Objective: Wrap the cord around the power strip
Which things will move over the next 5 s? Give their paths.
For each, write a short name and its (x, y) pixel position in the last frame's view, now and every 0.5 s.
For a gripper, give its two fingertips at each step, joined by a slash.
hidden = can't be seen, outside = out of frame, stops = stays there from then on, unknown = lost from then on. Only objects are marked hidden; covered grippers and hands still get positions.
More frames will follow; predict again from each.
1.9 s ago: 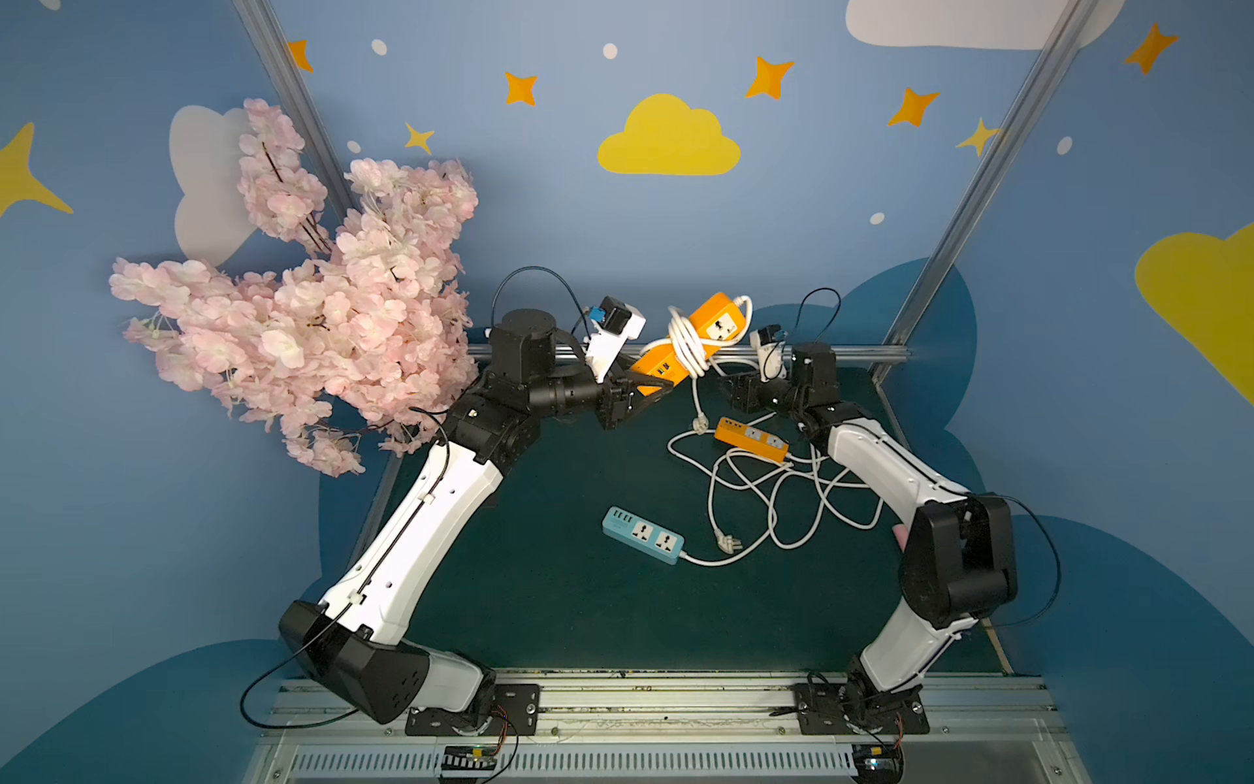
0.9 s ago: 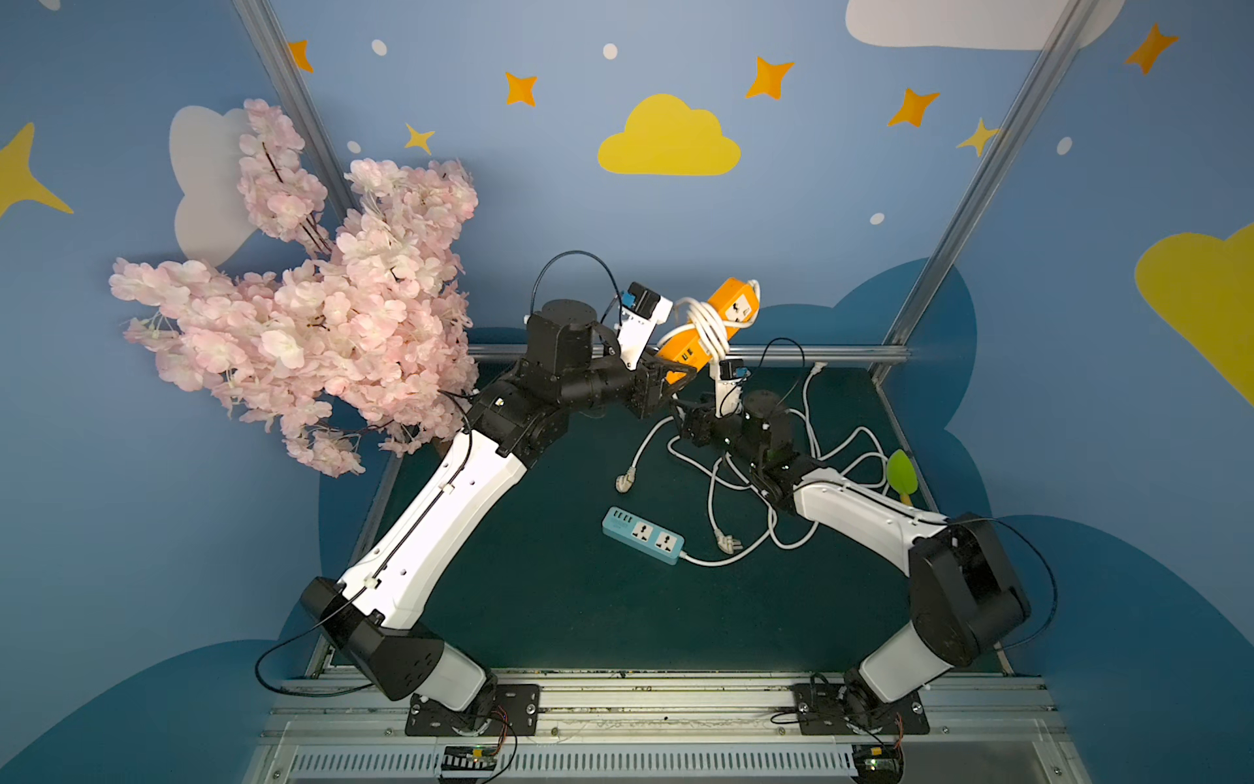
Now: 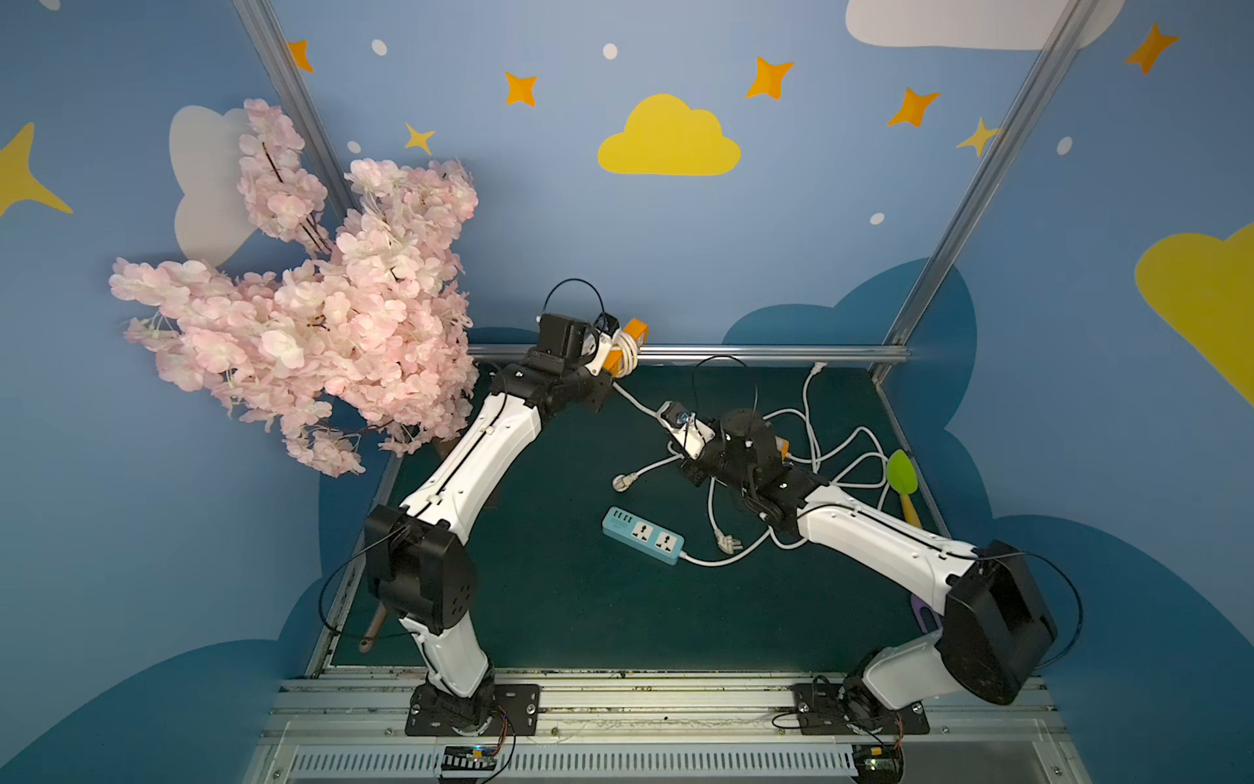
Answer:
orange power strip with coiled white cord: (621, 351) (668, 431) (682, 419) (686, 397) (674, 368) (616, 334) (633, 369) (662, 414) (684, 435) (670, 395) (629, 380)
left gripper: (615, 376)/(605, 368) (654, 449)/(651, 433) (661, 440)/(654, 425) (664, 424)/(656, 408) (652, 398)/(644, 384) (608, 362)/(597, 351) (621, 393)/(611, 381) (642, 436)/(636, 420) (660, 460)/(653, 442) (650, 424)/(642, 410) (620, 411)/(608, 399)
right gripper: (672, 449)/(678, 457) (698, 398)/(701, 406) (696, 355)/(698, 362) (704, 366)/(706, 374) (690, 396)/(692, 404) (671, 410)/(674, 418) (681, 397)/(684, 404) (696, 379)/(699, 387) (706, 377)/(708, 385) (694, 403)/(695, 410) (658, 424)/(660, 432)

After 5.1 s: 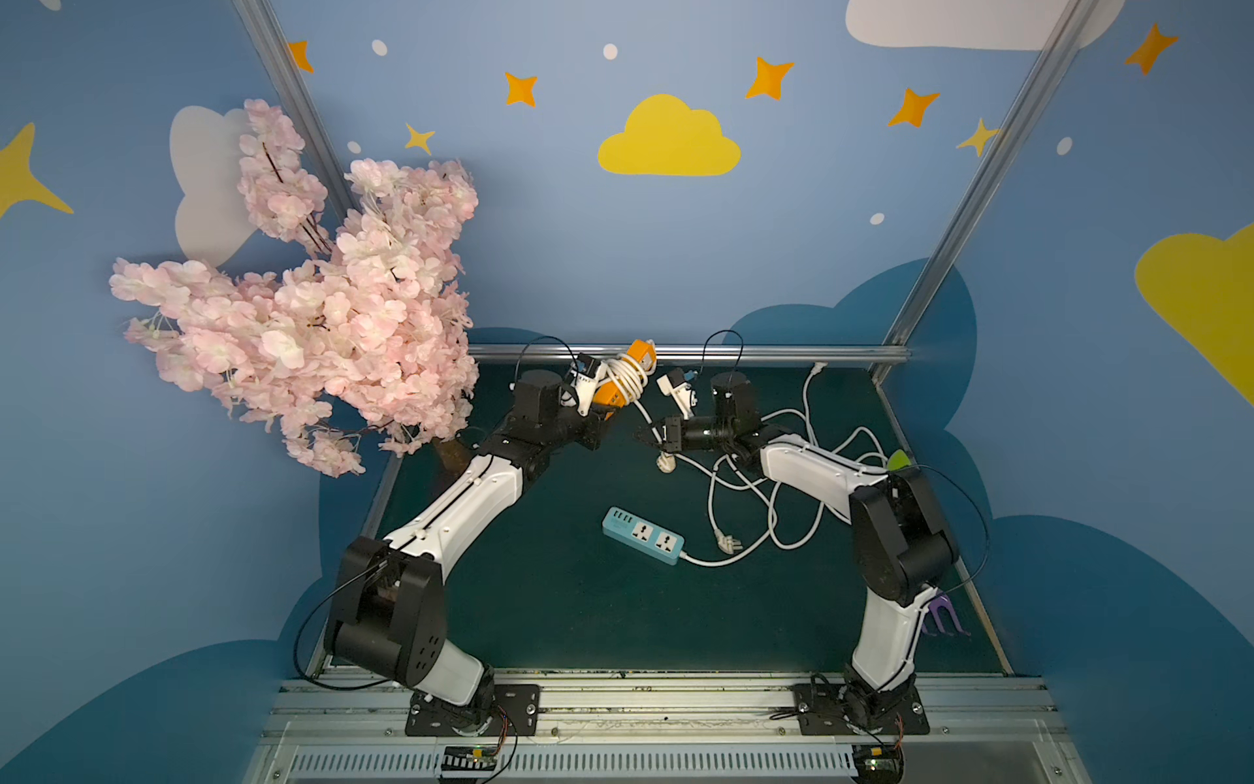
orange power strip with coiled white cord: (623, 378) (609, 412) (583, 438) (570, 458) stops
left gripper: (615, 410)/(604, 398) (605, 433)/(593, 424) (590, 450)/(576, 443) (584, 466)/(570, 461) (584, 466)/(568, 461) (584, 466)/(568, 461) (584, 468)/(568, 462) (582, 477)/(564, 471) (576, 492)/(553, 486) stops
right gripper: (652, 427)/(654, 435) (636, 433)/(639, 441) (616, 439)/(620, 446) (604, 436)/(613, 448) (595, 407)/(612, 432) (574, 417)/(594, 441) (566, 430)/(585, 448) stops

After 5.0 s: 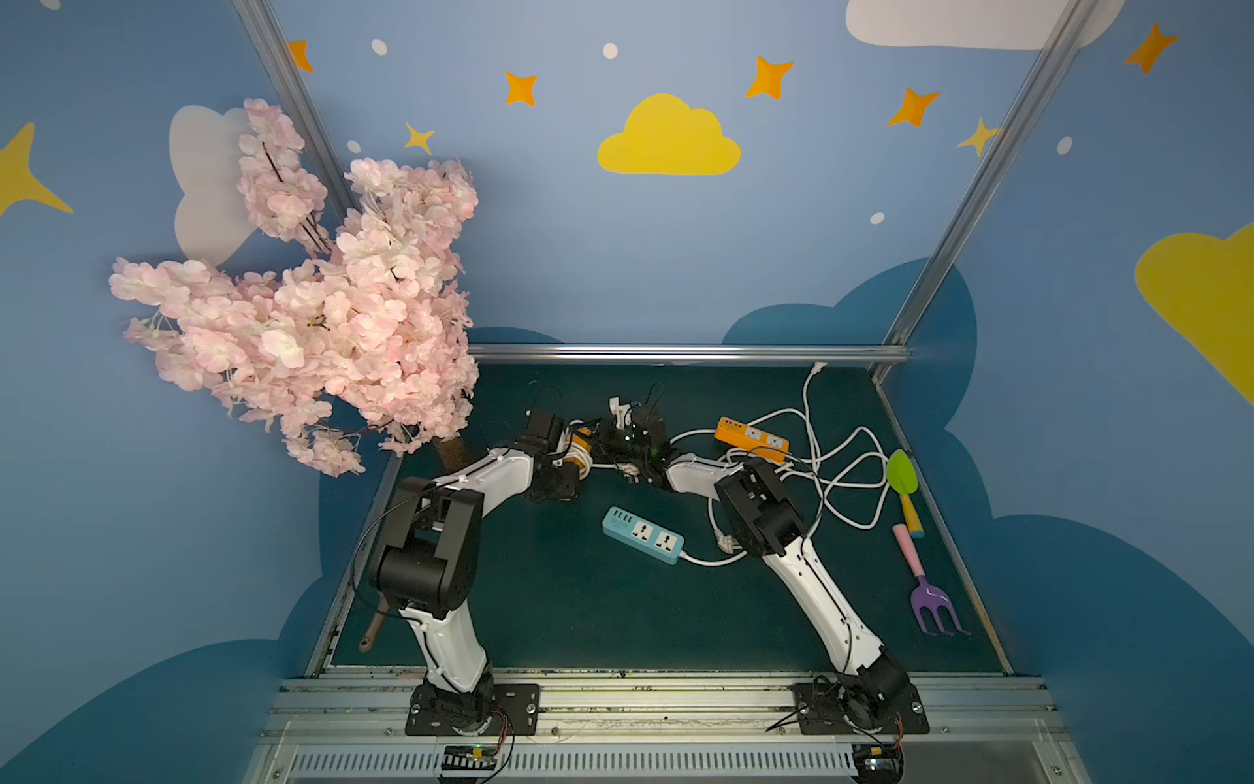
orange power strip with coiled white cord: (570, 463) (556, 465) (540, 471) (535, 473) (528, 477) stops
left gripper: (568, 486)/(551, 478) (561, 492)/(541, 487) (546, 504)/(522, 500) (538, 508)/(511, 504) (534, 507)/(499, 503) (539, 505)/(499, 501) (547, 487)/(518, 483) (560, 478)/(539, 470) (577, 474)/(563, 461) (593, 470)/(586, 451) (601, 470)/(597, 448)
right gripper: (576, 429)/(586, 447) (601, 407)/(617, 429) (630, 388)/(642, 412) (624, 397)/(639, 415) (612, 393)/(631, 412) (609, 402)/(630, 420) (629, 465)/(643, 487) (642, 495)/(650, 519) (650, 505)/(652, 529) (659, 514)/(654, 539) (662, 527)/(653, 554)

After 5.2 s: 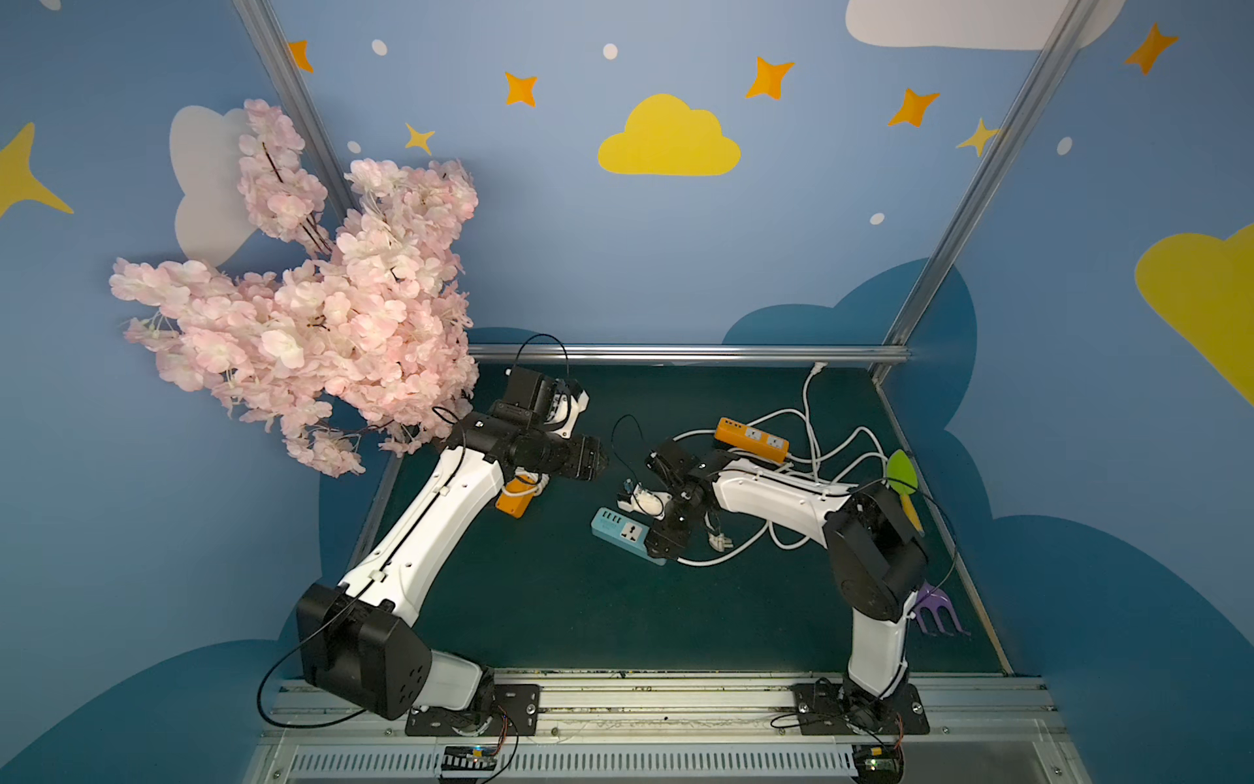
light blue power strip: (633, 537) (640, 525) (660, 502) (669, 503) (664, 488) (664, 437) (666, 398) (674, 405) (685, 427) (688, 440) (684, 446)
left gripper: (602, 470)/(598, 449) (600, 470)/(596, 449) (621, 478)/(615, 461) (652, 497)/(642, 484) (652, 494)/(645, 482) (654, 443)/(649, 433) (656, 406)/(649, 398) (667, 417)/(657, 410) (681, 441)/(668, 433) (685, 462)/(668, 452) (681, 477)/(663, 462)
right gripper: (662, 533)/(652, 561) (664, 521)/(655, 545) (688, 500)/(684, 522) (699, 494)/(699, 518) (696, 476)/(696, 502) (688, 435)/(690, 459) (710, 409)/(720, 431) (710, 400)/(723, 426) (706, 407)/(720, 433) (704, 414)/(718, 439) (698, 416)/(712, 439)

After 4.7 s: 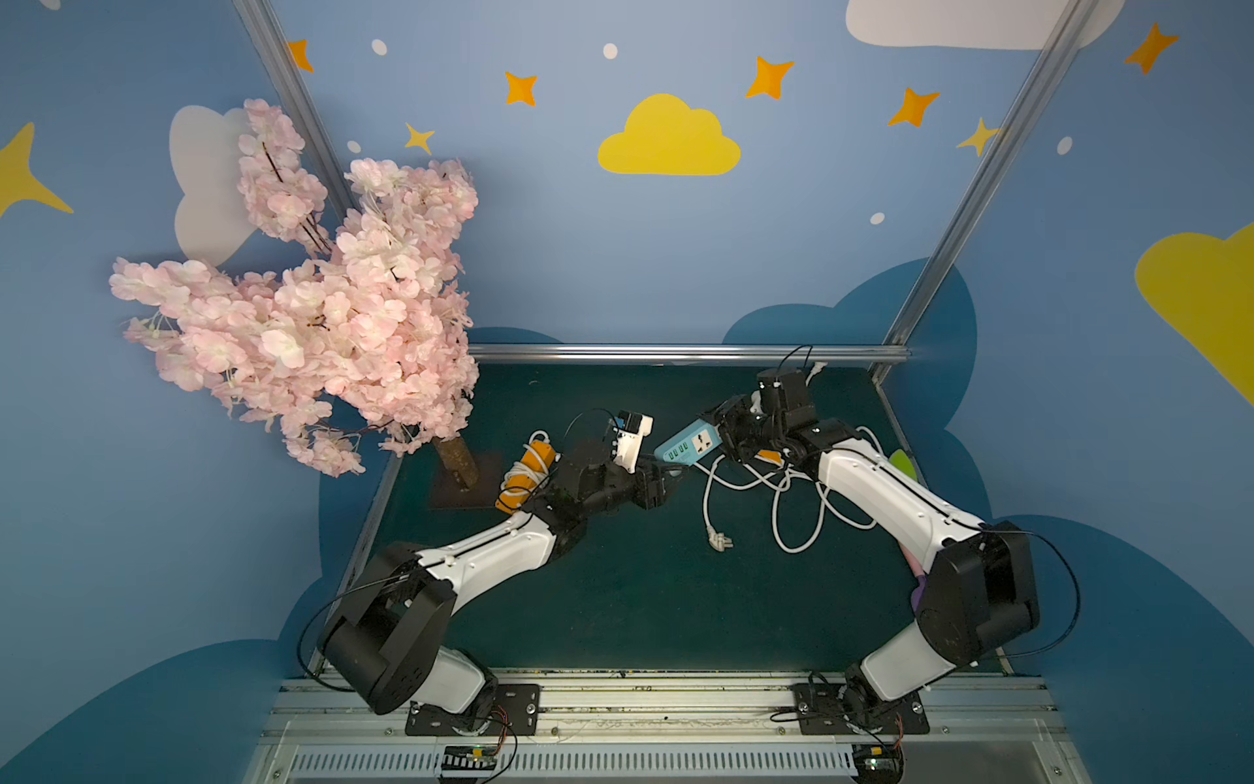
light blue power strip: (688, 443) (681, 448) (677, 446) (674, 443) (660, 396) (660, 377) (658, 378) (649, 392) (643, 414) (665, 448) (687, 435)
left gripper: (684, 470)/(666, 459) (679, 482)/(661, 464) (675, 475)/(659, 460) (676, 468)/(660, 456) (657, 427)/(645, 417) (656, 413)/(643, 403) (653, 413)/(640, 403) (641, 422)/(628, 412) (632, 440)/(621, 429) (643, 473)/(635, 459) (665, 465)/(655, 450)
right gripper: (703, 417)/(717, 441) (694, 416)/(709, 438) (687, 412)/(703, 434) (684, 408)/(700, 430) (734, 414)/(743, 429) (727, 416)/(732, 429) (701, 422)/(705, 435) (671, 445)/(676, 455) (655, 455)/(660, 463) (695, 415)/(699, 423) (712, 404)/(716, 412)

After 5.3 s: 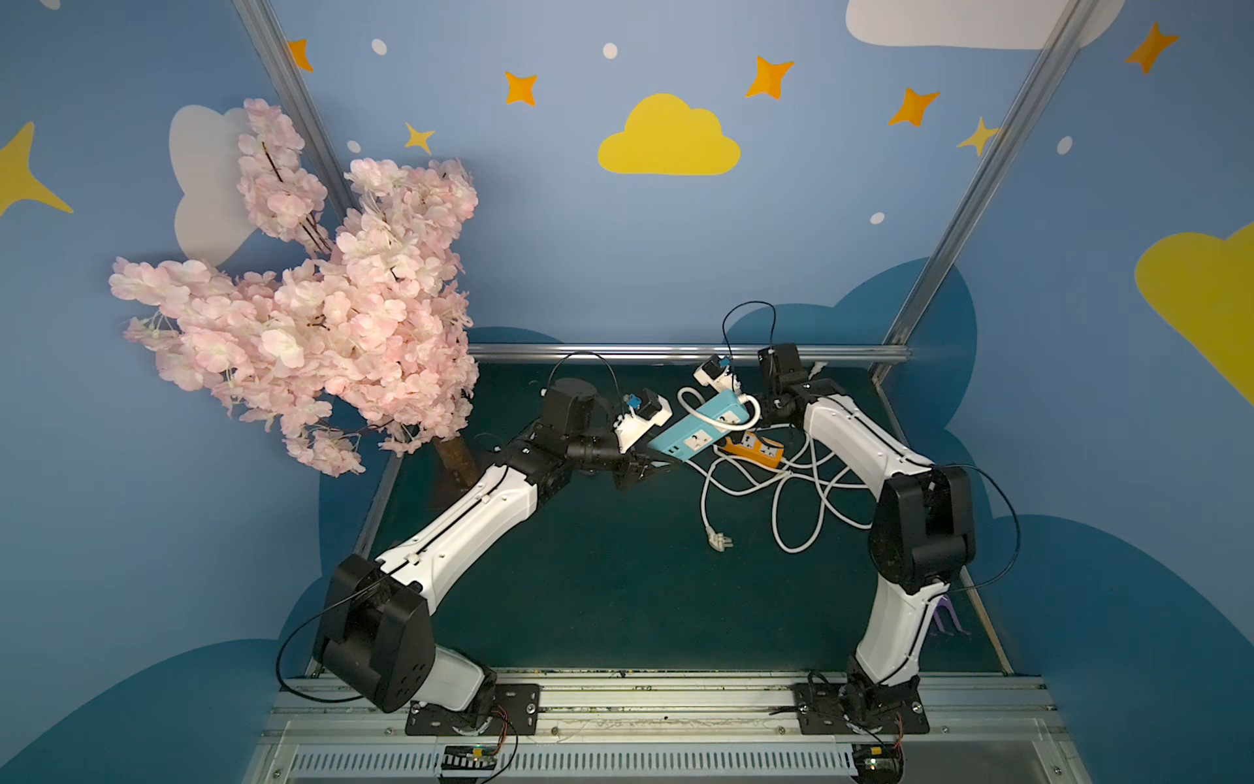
light blue power strip: (699, 427) (674, 394) (640, 394) (637, 414) (691, 456) (705, 439) (668, 370) (631, 335) (676, 388) (706, 425) (715, 396)
orange power strip with loose white cord: (750, 447) (752, 447) (752, 447) (750, 447) (745, 450) (741, 448) (718, 431) (704, 432) stops
left gripper: (676, 461)/(666, 445) (656, 429)/(646, 417) (627, 424)/(617, 413) (624, 439)/(614, 428) (667, 481)/(658, 467) (681, 473)/(671, 457) (656, 410)/(645, 398) (628, 368)/(614, 361) (658, 416)/(649, 404) (679, 457)/(670, 440) (690, 435)/(680, 417)
right gripper: (721, 398)/(725, 406) (706, 440)/(710, 448) (691, 457)/(696, 465) (690, 447)/(696, 455) (715, 399)/(719, 407) (713, 401)/(715, 409) (706, 415)/(709, 423) (709, 409)/(713, 417) (719, 388)/(723, 396) (735, 363)/(739, 371) (735, 357)/(739, 365)

